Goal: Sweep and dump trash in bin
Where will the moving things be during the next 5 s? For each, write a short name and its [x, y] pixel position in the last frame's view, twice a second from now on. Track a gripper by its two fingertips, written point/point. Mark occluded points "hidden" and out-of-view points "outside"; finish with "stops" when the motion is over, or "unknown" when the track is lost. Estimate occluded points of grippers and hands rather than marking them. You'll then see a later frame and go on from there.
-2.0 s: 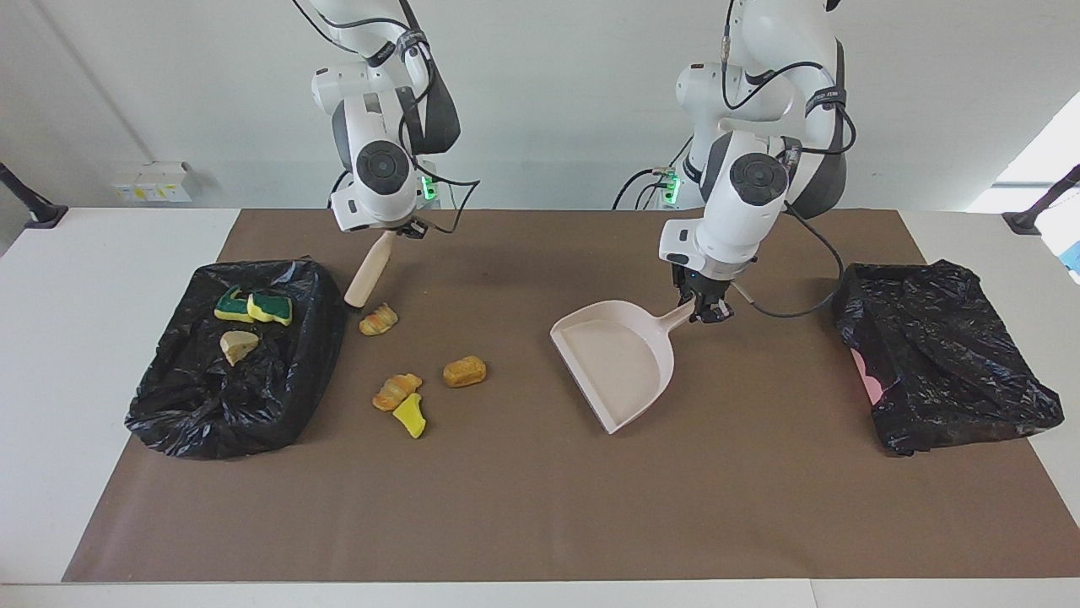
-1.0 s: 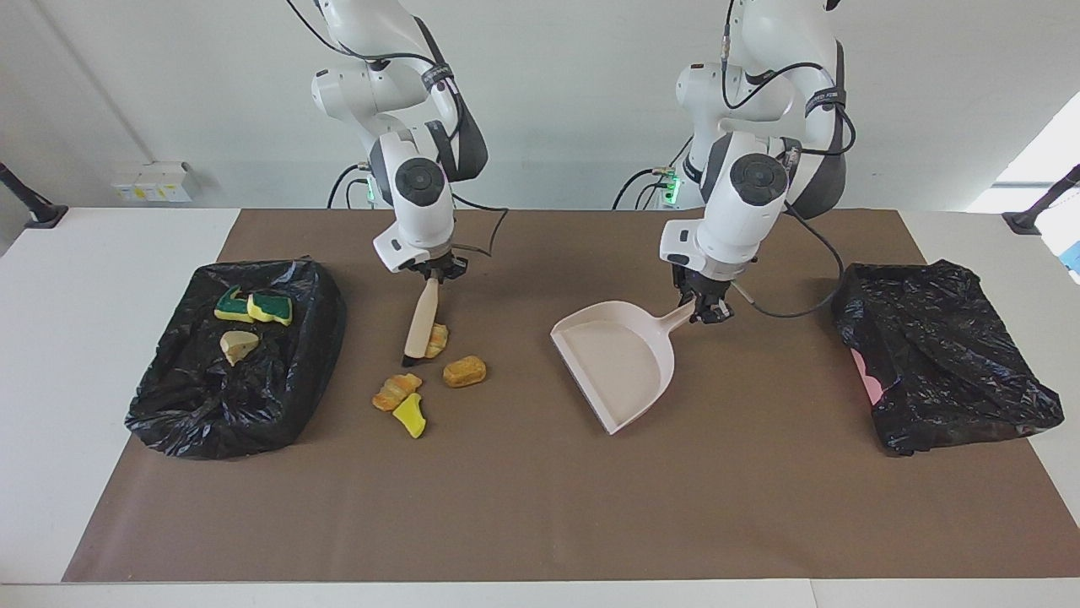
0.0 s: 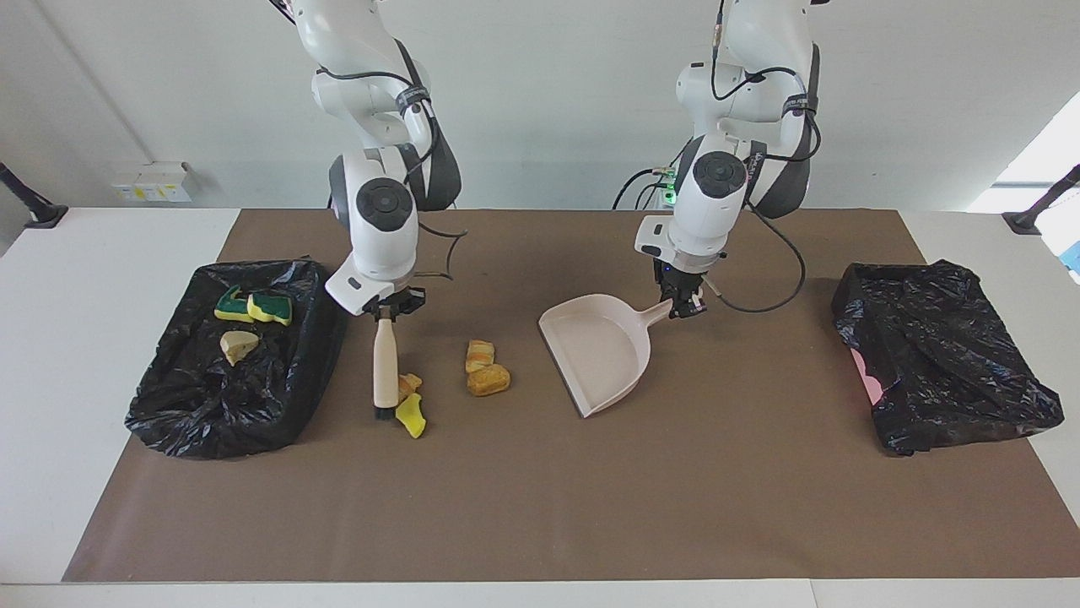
beige hand brush: [385, 361] [353, 380] [410, 376] [483, 364] [534, 343] [523, 354] [497, 385] [542, 368] [523, 358] [518, 315] [520, 269]
pale pink dustpan: [599, 350] [599, 350] [597, 349] [596, 348] [596, 348] [596, 348] [596, 348] [596, 348] [603, 357] [670, 361] [742, 365]
small striped croissant: [481, 356] [481, 356] [492, 353] [523, 342] [581, 327] [597, 328] [597, 328] [597, 328] [602, 338] [659, 343] [721, 346]
brown bread roll: [488, 380] [488, 380] [500, 378] [527, 374] [585, 360] [619, 348] [619, 348] [619, 348] [628, 354] [693, 352] [763, 350]
golden croissant: [397, 390] [397, 390] [439, 375] [499, 353] [556, 333] [572, 328] [572, 328] [572, 328] [576, 341] [635, 352] [699, 361]
yellow sponge piece: [410, 414] [410, 414] [452, 409] [509, 404] [552, 401] [548, 403] [540, 406] [587, 385] [623, 382] [697, 384] [775, 385]
robot's left gripper: [665, 305]/[673, 317] [662, 304]/[670, 316] [661, 305]/[669, 316] [661, 305]/[669, 316] [661, 305]/[669, 316] [660, 304]/[669, 316] [660, 304]/[668, 316] [660, 304]/[668, 316] [660, 305]/[670, 315] [698, 307]/[712, 316] [797, 277]/[814, 282]
robot's right gripper: [381, 317]/[394, 317] [348, 343]/[362, 341] [415, 338]/[427, 336] [494, 318]/[506, 315] [539, 295]/[550, 292] [484, 320]/[496, 317] [481, 354]/[492, 351] [532, 317]/[542, 311] [495, 317]/[506, 313] [470, 268]/[482, 264] [516, 229]/[528, 227]

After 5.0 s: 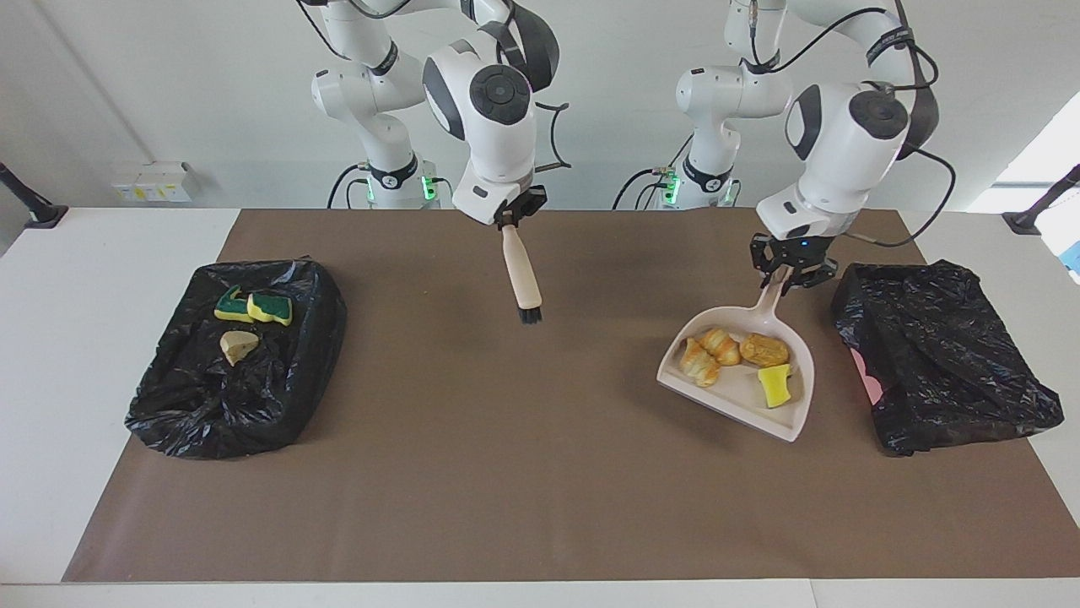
beige hand brush: [520, 269] [571, 266] [583, 262] [583, 258] [582, 254] stops
pale pink dustpan: [742, 365] [889, 340] [957, 325] [998, 314] [1017, 300] [1016, 282] [1008, 282] [928, 335] [784, 367] [680, 383] [613, 397]
small striped croissant: [721, 346] [854, 324] [917, 311] [957, 300] [954, 301] [914, 311] [910, 312] hidden [910, 312] stops
brown bread roll: [763, 350] [900, 324] [968, 311] [1011, 303] [997, 310] [934, 330] [926, 333] hidden [926, 333] stops
golden croissant: [699, 361] [841, 345] [904, 332] [939, 321] [937, 325] [902, 341] [898, 343] hidden [898, 343] stops
yellow sponge piece: [775, 385] [923, 356] [991, 342] [1031, 332] [1021, 336] [968, 351] [962, 353] hidden [962, 353] stops
robot's left gripper: [791, 279]/[808, 284] [896, 256]/[913, 260] [1002, 228]/[1022, 231] [1063, 220]/outside [1068, 217]/outside outside [1072, 211]/outside [925, 256]/[947, 263] [722, 279]/[741, 281] [599, 319]/[615, 319] [566, 321]/[582, 323]
robot's right gripper: [513, 229]/[526, 226] [565, 229]/[576, 228] [580, 232]/[591, 231] [573, 228]/[597, 227] [548, 228]/[592, 229] [475, 243]/[525, 237] [382, 256]/[438, 251] [298, 259]/[355, 262] [247, 247]/[305, 256] [235, 239]/[294, 244] [237, 226]/[296, 230]

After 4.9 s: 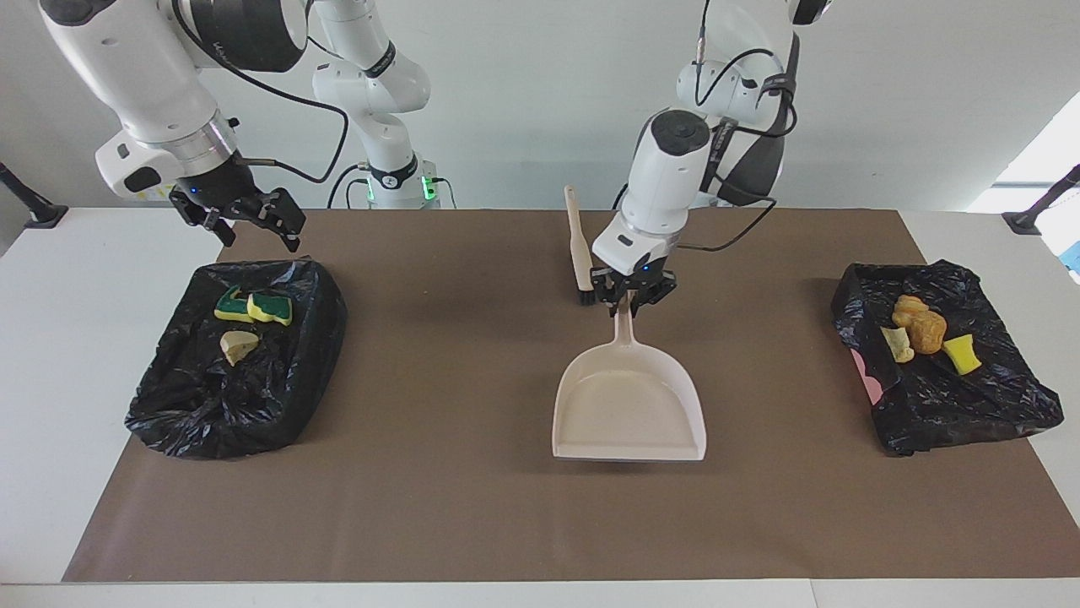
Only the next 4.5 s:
pale pink dustpan: [628, 397] [562, 395] stops
robot's left gripper: [567, 321]/[583, 323] [559, 319]/[574, 321] [555, 320]/[598, 321] [637, 332]/[681, 326] [740, 312]/[787, 312] [827, 276]/[882, 277] [848, 222]/[909, 224] [854, 191]/[916, 194] [851, 182]/[913, 183] [843, 187]/[902, 187]

